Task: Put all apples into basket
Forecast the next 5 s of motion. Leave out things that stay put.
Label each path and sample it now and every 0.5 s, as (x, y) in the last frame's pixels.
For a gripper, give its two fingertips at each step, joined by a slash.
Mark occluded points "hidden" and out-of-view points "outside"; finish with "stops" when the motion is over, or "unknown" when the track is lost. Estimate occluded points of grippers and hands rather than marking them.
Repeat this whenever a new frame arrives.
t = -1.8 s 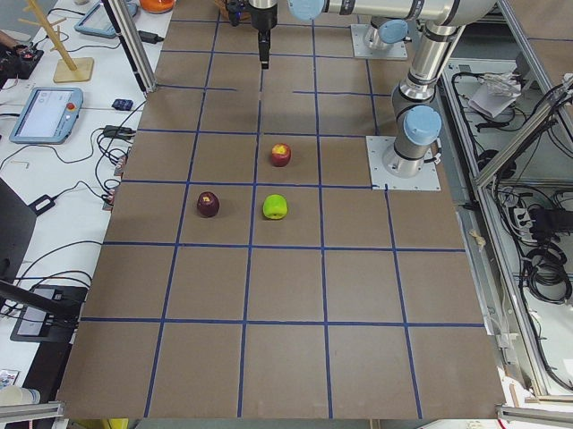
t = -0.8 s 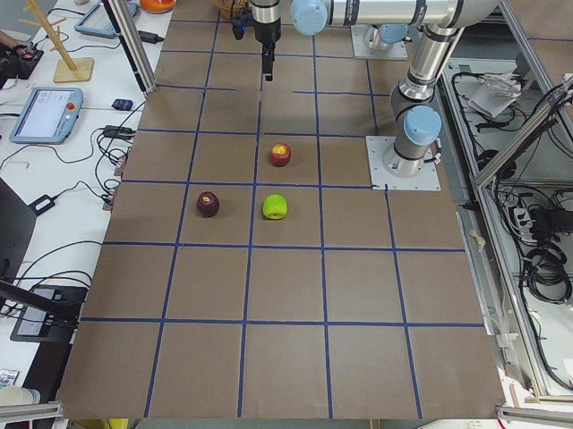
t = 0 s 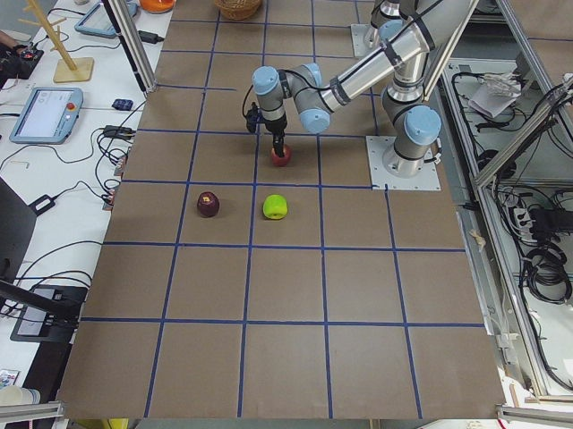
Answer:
red-yellow apple: (280, 155) (280, 157) (280, 160) (278, 160) (275, 153) (271, 121) (267, 90) (266, 81) stops
robot's left gripper: (282, 156)/(282, 137) (282, 162)/(283, 144) (280, 168)/(281, 150) (281, 173)/(282, 155) (277, 165)/(276, 148) (264, 121)/(260, 106) (270, 90)/(265, 76) (270, 86)/(262, 71) (258, 88)/(250, 72) (246, 123)/(244, 106) (258, 170)/(260, 151)
robot's right gripper: outside outside outside outside outside outside outside outside outside (252, 45)/(252, 33) (258, 85)/(257, 71)

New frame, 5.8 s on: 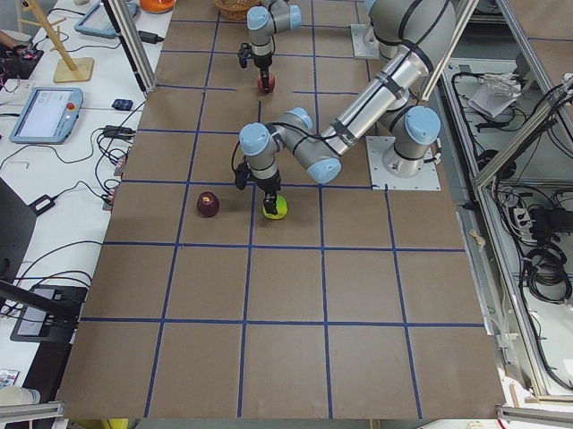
green apple: (275, 206) (270, 195) (265, 183) (260, 147) (258, 111) (258, 100) (259, 89) (259, 83) hidden hidden (259, 83)
robot's left gripper: (275, 213)/(278, 191) (276, 217)/(279, 196) (269, 204)/(272, 188) (260, 153)/(260, 138) (265, 103)/(261, 90) (274, 89)/(270, 77) (262, 84)/(256, 67) (237, 108)/(230, 89) (209, 166)/(211, 145) (197, 204)/(202, 183) (204, 213)/(209, 191)
robot's right gripper: (267, 93)/(266, 79) (258, 76)/(258, 65) (239, 15)/(239, 5) outside outside outside outside (237, 13)/(236, 3) (249, 54)/(249, 43) (257, 79)/(259, 69) (258, 86)/(261, 76)

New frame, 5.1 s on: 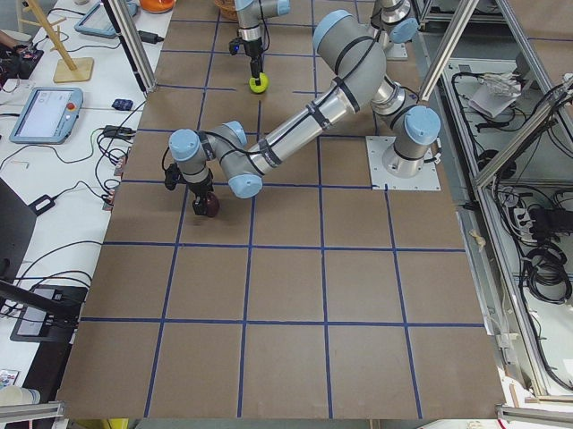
green apple: (259, 83) (256, 78) (253, 70) (244, 26) hidden hidden hidden hidden hidden hidden hidden
dark red apple: (208, 204) (207, 198) (208, 187) (228, 130) (249, 87) (259, 80) (262, 83) stops
robot's left gripper: (206, 214)/(211, 192) (212, 219)/(217, 199) (215, 198)/(218, 181) (238, 135)/(236, 120) (255, 93)/(250, 81) (272, 89)/(267, 77) (267, 87)/(262, 72) (268, 77)/(262, 61) (283, 68)/(281, 51) (289, 68)/(289, 50) (279, 68)/(279, 50)
robot's right gripper: (259, 86)/(261, 77) (257, 87)/(260, 78) (251, 76)/(253, 69) (239, 37)/(241, 30) outside outside outside (242, 9)/(239, 0) (244, 48)/(245, 38) (255, 75)/(258, 63) (262, 89)/(265, 75)

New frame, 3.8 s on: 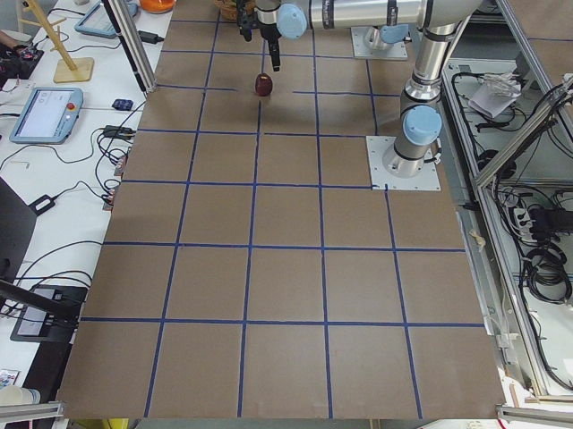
dark red apple: (263, 85) (263, 85) (263, 85) (260, 72) (254, 49) hidden hidden hidden hidden hidden hidden
robot's left gripper: (277, 71)/(274, 54) (289, 67)/(288, 50) (283, 69)/(283, 50) (275, 67)/(275, 49) stops
robot's right gripper: (242, 36)/(242, 26) (252, 68)/(254, 57) (260, 86)/(264, 73) (262, 89)/(265, 76) (253, 60)/(254, 50) (238, 5)/outside outside outside (234, 1)/outside outside outside

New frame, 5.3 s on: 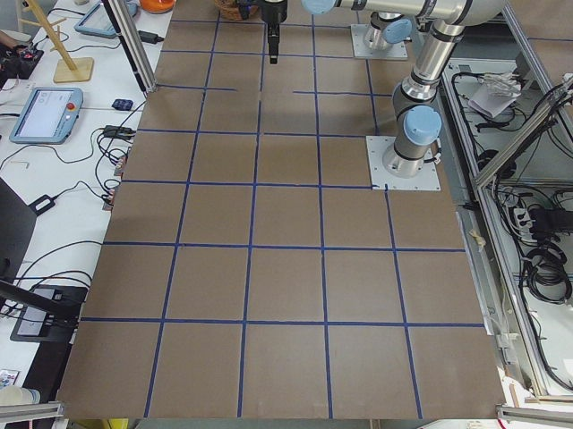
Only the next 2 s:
robot's right gripper: (242, 2)/outside outside outside outside outside

